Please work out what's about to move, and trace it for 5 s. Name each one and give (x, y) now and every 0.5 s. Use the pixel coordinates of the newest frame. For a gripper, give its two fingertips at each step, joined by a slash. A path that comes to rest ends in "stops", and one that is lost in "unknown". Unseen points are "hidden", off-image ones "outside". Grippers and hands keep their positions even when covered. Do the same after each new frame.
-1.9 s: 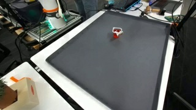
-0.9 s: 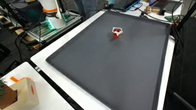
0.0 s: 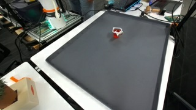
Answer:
cream plastic spoon: (56, 11) (56, 11) (56, 11) (69, 9) (82, 8) (96, 7) (105, 11) (112, 16) (114, 21) (114, 24) (113, 24)
gripper: outside outside outside outside outside outside (102, 5)/(102, 4) (109, 10)/(109, 9) (111, 16)/(111, 15) (111, 19)/(112, 17) (111, 19)/(111, 17)

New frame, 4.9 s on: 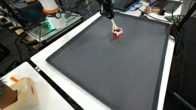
cream plastic spoon: (114, 24) (113, 22) (116, 17) (118, 14) (119, 14) (121, 16) (122, 18) (123, 21) (123, 22) (123, 24) (124, 24)
gripper: (111, 19)/(111, 17) (111, 16)/(111, 15) (115, 8)/(115, 7) (119, 3)/(119, 3) (120, 3)/(120, 4) (122, 6)/(121, 7) (122, 9)/(122, 9) (122, 12)/(122, 13) (122, 14)/(122, 15) (122, 16)/(122, 17) (123, 17)/(123, 17)

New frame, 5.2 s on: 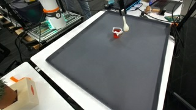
cream plastic spoon: (125, 23) (126, 18) (125, 10) (120, 3) (118, 1) (117, 4) (116, 12) (116, 21) (116, 26) (116, 28) (115, 29)
gripper: (124, 15)/(124, 15) (125, 10)/(125, 9) (124, 1)/(124, 0) outside outside outside (115, 4)/(115, 2) (115, 14)/(115, 13) (114, 20)/(115, 19) (114, 23)/(115, 21) (114, 24)/(114, 23)

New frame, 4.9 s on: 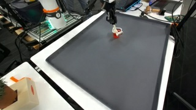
gripper: (114, 24)/(114, 23) (114, 24)/(114, 23) (112, 27)/(113, 25) (112, 28)/(112, 26) (112, 28)/(112, 26) (111, 29)/(111, 27) (111, 29)/(111, 28) (111, 30)/(111, 28) (110, 31)/(111, 29) stops

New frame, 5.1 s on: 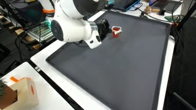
cream plastic spoon: (113, 31) (113, 30) (113, 30) (113, 30) (114, 30) (114, 29) (115, 26) (118, 19) (122, 10) (128, 3) hidden
dollop of red sauce: (116, 30) (116, 29) (116, 29) (116, 29) (116, 29) (117, 28) (118, 25) (121, 18) (125, 9) (131, 3) hidden
gripper: (109, 32)/(109, 30) (109, 31)/(109, 30) (109, 31)/(110, 30) (109, 32)/(109, 31) (109, 31)/(110, 30) (110, 31)/(111, 29) (111, 28)/(112, 26) (113, 21)/(114, 19) (117, 12)/(117, 10) (121, 4)/(122, 2) outside

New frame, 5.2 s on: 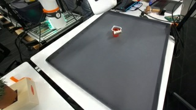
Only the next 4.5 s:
cream plastic spoon: hidden (130, 10) (127, 15) (125, 16) (125, 14) (128, 8) (128, 8) (127, 8) (128, 10) (129, 11)
dollop of red sauce: hidden (134, 11) (131, 22) (129, 33) (128, 40) stops
gripper: outside (125, 6)/(126, 3) (121, 15)/(123, 13) (120, 17)/(122, 15) (125, 5)/(126, 3) outside outside outside outside outside

